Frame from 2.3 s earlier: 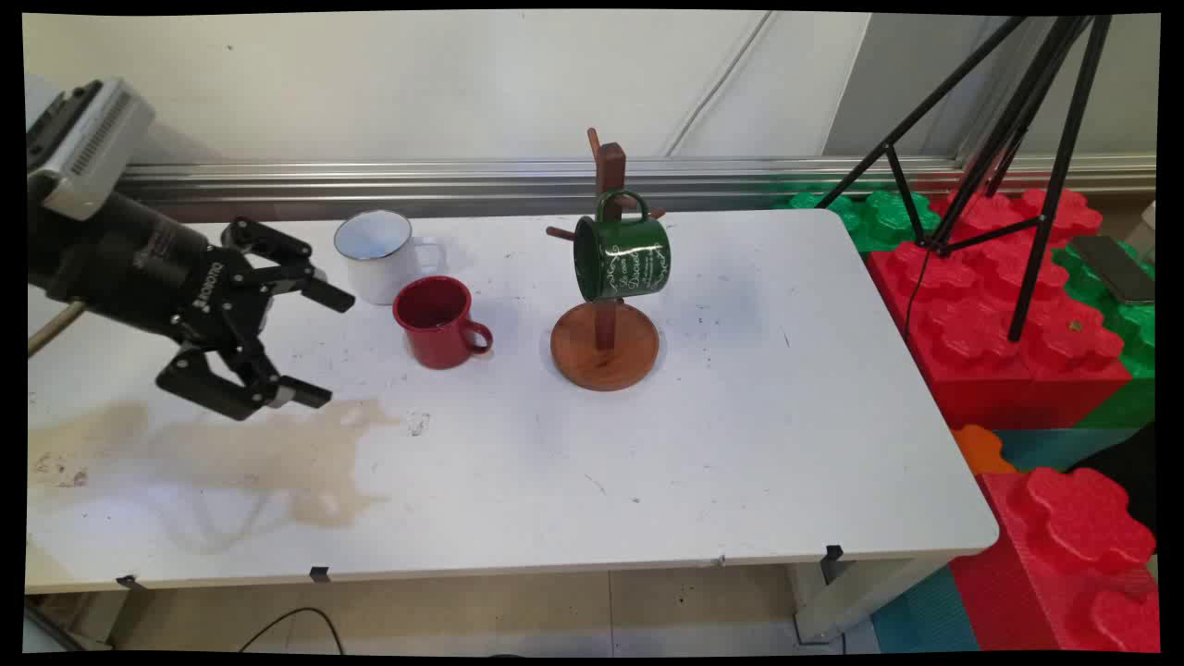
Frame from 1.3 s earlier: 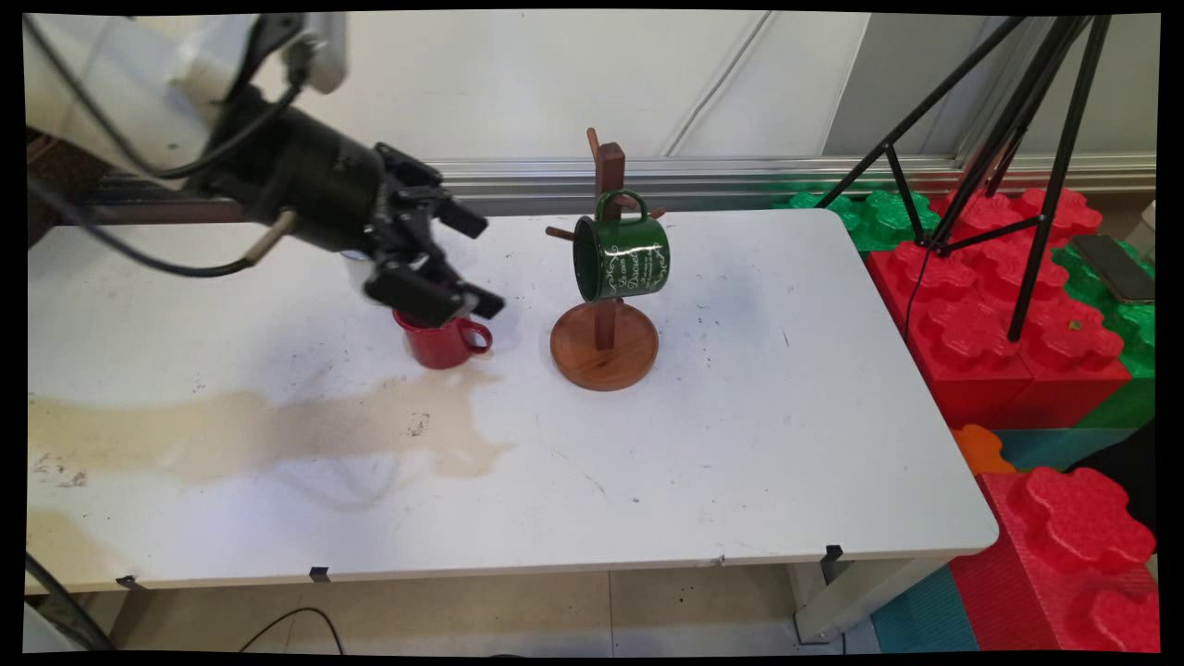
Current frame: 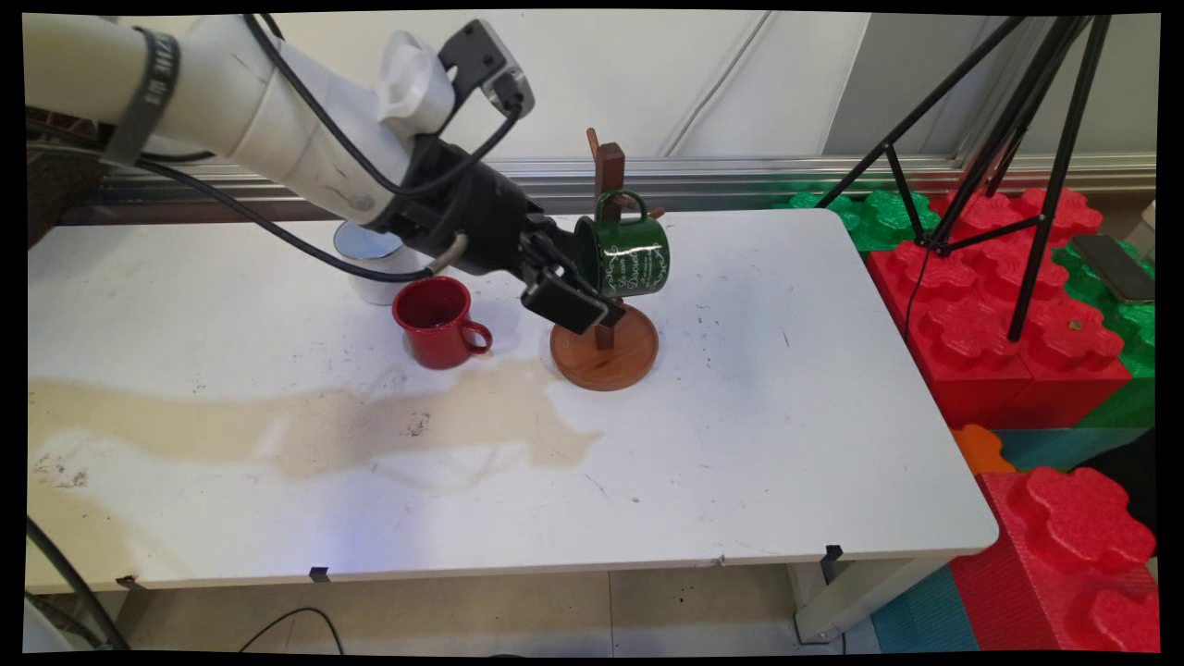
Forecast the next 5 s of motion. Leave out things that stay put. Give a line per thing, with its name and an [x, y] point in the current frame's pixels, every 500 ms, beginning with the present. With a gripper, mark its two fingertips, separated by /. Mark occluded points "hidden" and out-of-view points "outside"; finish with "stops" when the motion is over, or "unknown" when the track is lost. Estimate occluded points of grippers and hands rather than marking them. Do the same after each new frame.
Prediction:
green mug with white lettering: [623, 253] [623, 253] [623, 253] [623, 253] [623, 253] [629, 252] [628, 244] [627, 237] [631, 240] [642, 248] [653, 256]
black two-finger gripper: [596, 257]/[620, 314] [599, 259]/[624, 313] [602, 262]/[629, 311] [618, 261]/[647, 307] [635, 259]/[666, 305] [648, 278]/[661, 291] [644, 270]/[653, 280] [638, 261]/[646, 270] [640, 265]/[648, 276] [646, 278]/[651, 290] [652, 292]/[654, 305]

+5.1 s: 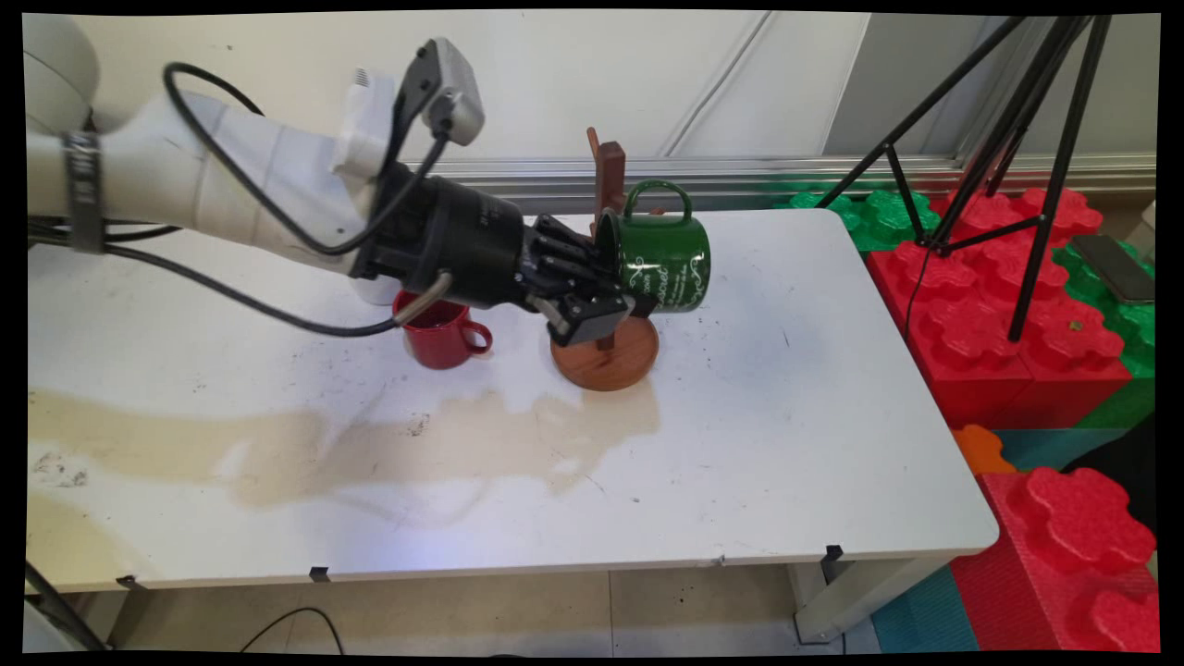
green mug with white lettering: [655, 257] [588, 274] [522, 290] [461, 308] [438, 326] [451, 351] [450, 384] [441, 397] [430, 402] [416, 405] [405, 405]
black two-finger gripper: [653, 294]/[655, 307] [577, 310]/[576, 323] [500, 326]/[497, 339] [434, 342]/[427, 355] [413, 357]/[406, 369] [432, 377]/[425, 388] [431, 404]/[424, 413] [422, 414]/[415, 423] [414, 416]/[407, 425] [401, 416]/[394, 426] [397, 409]/[382, 435]

